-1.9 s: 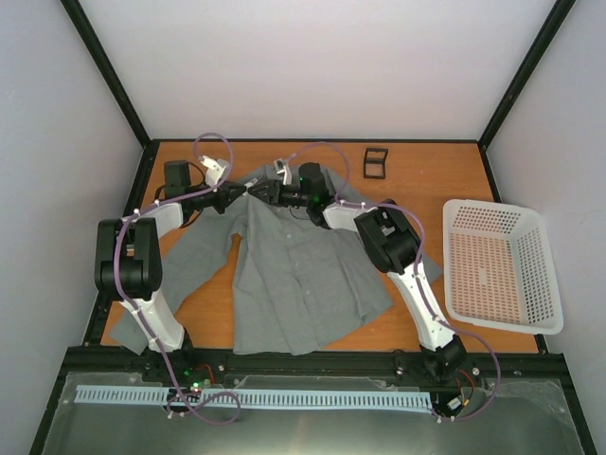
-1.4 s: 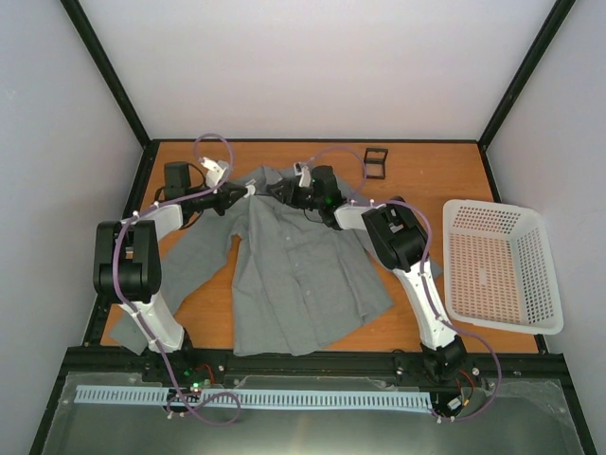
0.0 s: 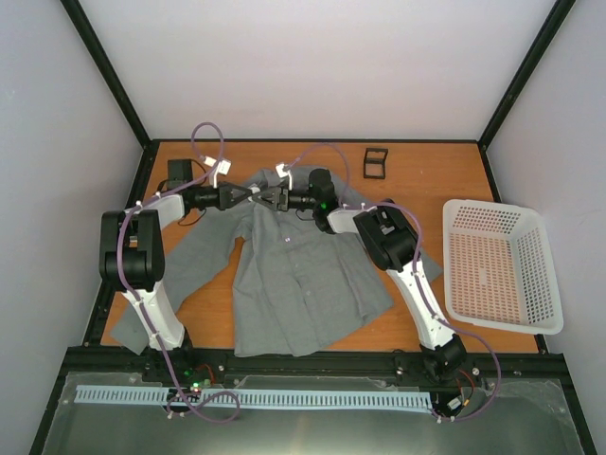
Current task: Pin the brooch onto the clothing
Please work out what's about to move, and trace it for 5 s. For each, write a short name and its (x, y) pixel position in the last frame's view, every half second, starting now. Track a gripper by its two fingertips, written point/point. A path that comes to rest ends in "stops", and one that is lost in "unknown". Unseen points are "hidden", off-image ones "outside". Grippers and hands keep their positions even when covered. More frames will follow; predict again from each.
robot's left gripper: (250, 192)/(251, 193) (249, 194)/(250, 194) (248, 194)/(248, 194) (245, 193)/(245, 193) (241, 192)/(241, 192) (242, 192)/(242, 192) (243, 195)/(243, 196) (244, 196)/(245, 196) (240, 197)/(240, 197) (254, 206)/(255, 206) (262, 219)/(275, 229)
robot's right gripper: (252, 198)/(254, 197) (251, 198)/(252, 198) (249, 198)/(250, 198) (248, 196)/(249, 197) (243, 194)/(246, 194) (244, 194)/(249, 194) (246, 198)/(252, 197) (256, 199)/(264, 198) (289, 184)/(301, 182) (319, 205)/(334, 206) (338, 207)/(353, 210)

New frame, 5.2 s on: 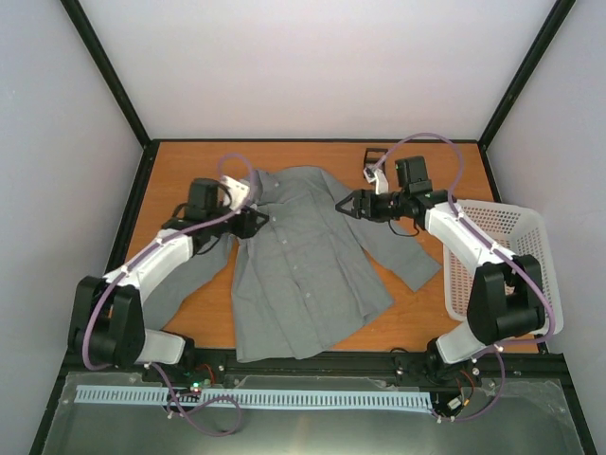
round blue brooch: hidden hidden hidden (251, 207) (248, 204) (245, 202) (244, 201) (239, 206) stops
grey button-up shirt: (279, 261) (279, 261) (279, 261) (279, 260) (278, 256) (276, 251) stops
robot's left gripper: (254, 212)/(268, 218) (217, 219)/(229, 212) (232, 194)/(236, 190) (240, 196)/(243, 192) (237, 160)/(242, 155) (212, 171)/(225, 164) (218, 218)/(224, 214) (191, 219)/(200, 213) (240, 255)/(250, 250) (227, 290)/(235, 281) (182, 195)/(204, 180)
robot's right gripper: (337, 207)/(352, 210) (315, 189)/(328, 191) (312, 179)/(321, 179) (324, 179)/(330, 179) (345, 177)/(352, 178) (309, 185)/(320, 185) (317, 199)/(328, 199) (323, 198)/(336, 197) (334, 262)/(347, 263) (355, 278)/(368, 279) (363, 194)/(393, 192)

